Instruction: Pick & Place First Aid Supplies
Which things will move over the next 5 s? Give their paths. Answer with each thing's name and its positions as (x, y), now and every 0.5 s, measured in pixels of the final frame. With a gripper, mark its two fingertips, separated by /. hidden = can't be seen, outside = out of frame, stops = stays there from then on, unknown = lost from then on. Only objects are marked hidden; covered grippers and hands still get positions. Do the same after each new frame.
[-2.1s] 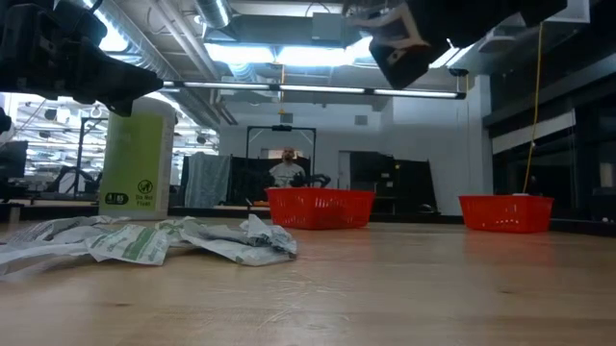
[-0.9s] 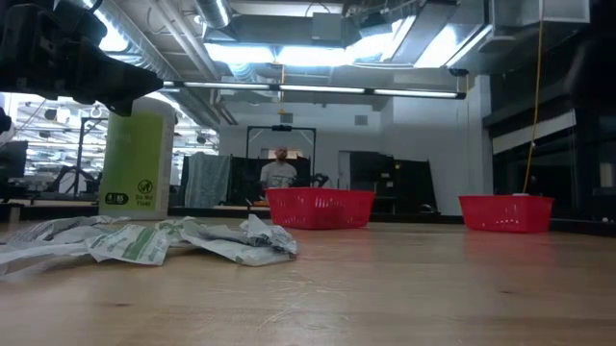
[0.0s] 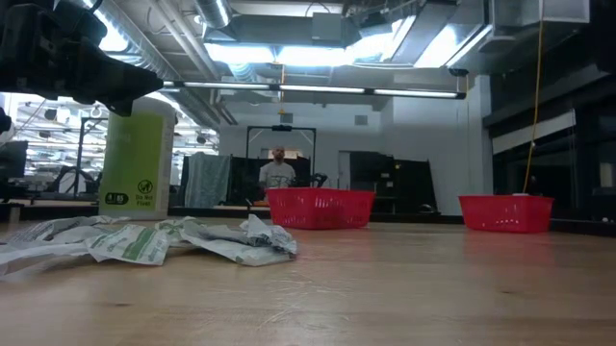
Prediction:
red plastic basket: (506, 213) (506, 213) (506, 213) (506, 213) (506, 213) (506, 213) (506, 213) (503, 211) (499, 208) (499, 202) (503, 204)
robot's right gripper: outside outside outside (540, 121)/(527, 137) (498, 148)/(502, 144) (491, 169)/(497, 165) (495, 205)/(501, 200) (498, 208)/(504, 203) (500, 210)/(506, 206) (483, 210)/(489, 209) (459, 203)/(465, 204)

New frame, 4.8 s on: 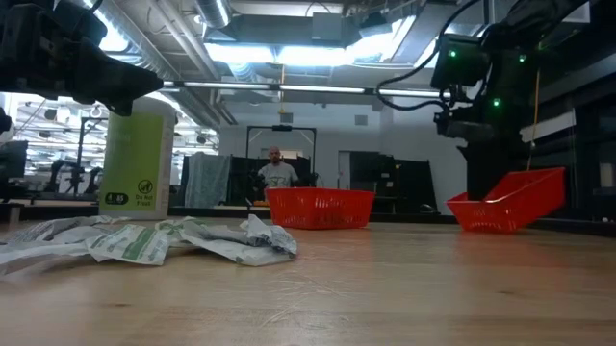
red plastic basket: (509, 201) (495, 210) (487, 213) stops
crumpled blue-printed packet: (269, 235) (269, 235) (269, 235) (269, 235) (269, 235) (269, 235) (269, 235) (265, 240) (295, 229) (358, 151) hidden
long white dressing packet: (236, 249) (236, 249) (236, 249) (236, 249) (236, 249) (236, 249) (236, 249) (234, 250) (263, 251) (283, 252) (283, 252)
robot's right gripper: (467, 206)/(473, 206) (442, 193)/(448, 197) (400, 136)/(402, 147) (371, 108)/(369, 119) (284, 130)/(286, 137) (243, 175)/(248, 180) (250, 215)/(258, 216) (243, 245)/(252, 245) (269, 248)/(270, 248) (325, 144)/(325, 144) (453, 15)/(452, 16)

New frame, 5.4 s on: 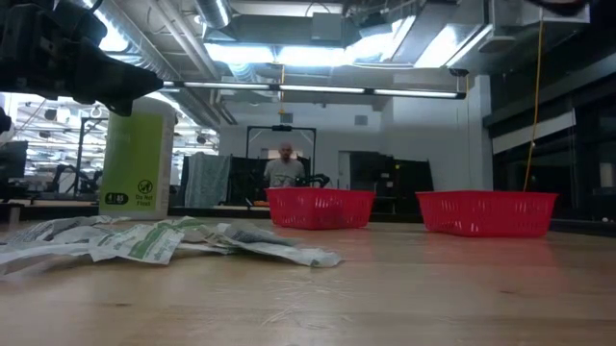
robot's right gripper: outside outside outside outside outside outside outside outside outside outside/(561, 7) (542, 65)/(521, 70)

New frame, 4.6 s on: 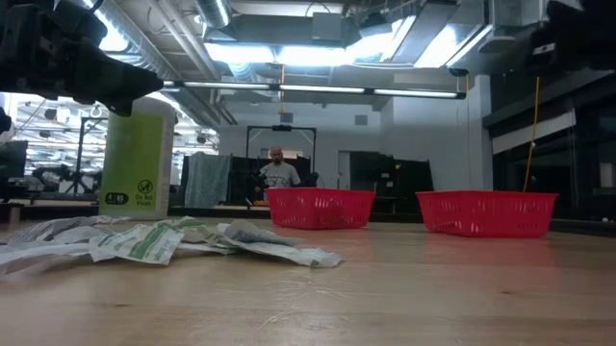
robot's left gripper: (161, 84)/(155, 79) (161, 83)/(155, 78) (161, 83)/(155, 78) (161, 84)/(155, 78) (161, 84)/(155, 78) (161, 83)/(155, 78) (163, 74)/(157, 65) (169, 70)/(165, 65) (184, 96)/(181, 93) (187, 98)/(184, 95) (145, 164)/(144, 163)
robot's right gripper: (579, 9)/(550, 20) (543, 75)/(521, 79) (516, 95)/(500, 96) stops

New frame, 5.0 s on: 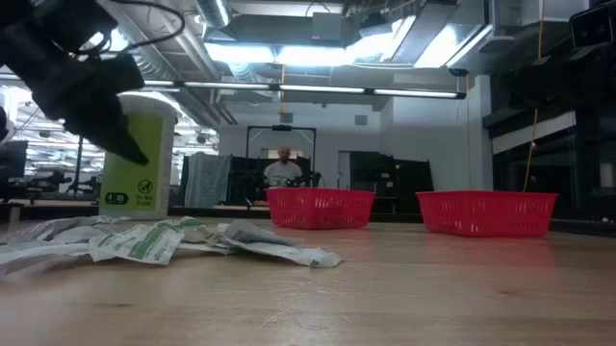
small wrapped adhesive bandage: (112, 223) (112, 223) (112, 225) (114, 227) (117, 228) (175, 181) (251, 136) (326, 128) (391, 145) (447, 159) (464, 161)
robot's left gripper: (145, 164)/(144, 163) (116, 205)/(116, 206) (107, 217)/(106, 220) (100, 227)/(99, 228) (110, 226)/(110, 226) (188, 165)/(188, 165) (249, 129)/(249, 129) (341, 114)/(341, 114) (426, 121)/(426, 121) (468, 148)/(468, 148) (467, 154)/(468, 154)

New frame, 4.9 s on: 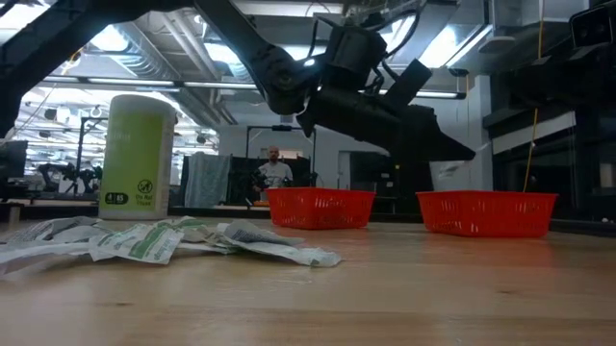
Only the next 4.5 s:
red plastic basket: (487, 213) (487, 213) (487, 213) (487, 213) (487, 213) (485, 212) (471, 204) (442, 192) (404, 211) (407, 211)
robot's left gripper: (470, 154)/(470, 154) (454, 158)/(459, 160) (438, 180)/(442, 184) (451, 162)/(454, 167) (451, 160)/(455, 163) (451, 166)/(454, 169) (441, 194)/(444, 198) (420, 211)/(421, 215) (405, 217)/(403, 220) (434, 155)/(432, 157)

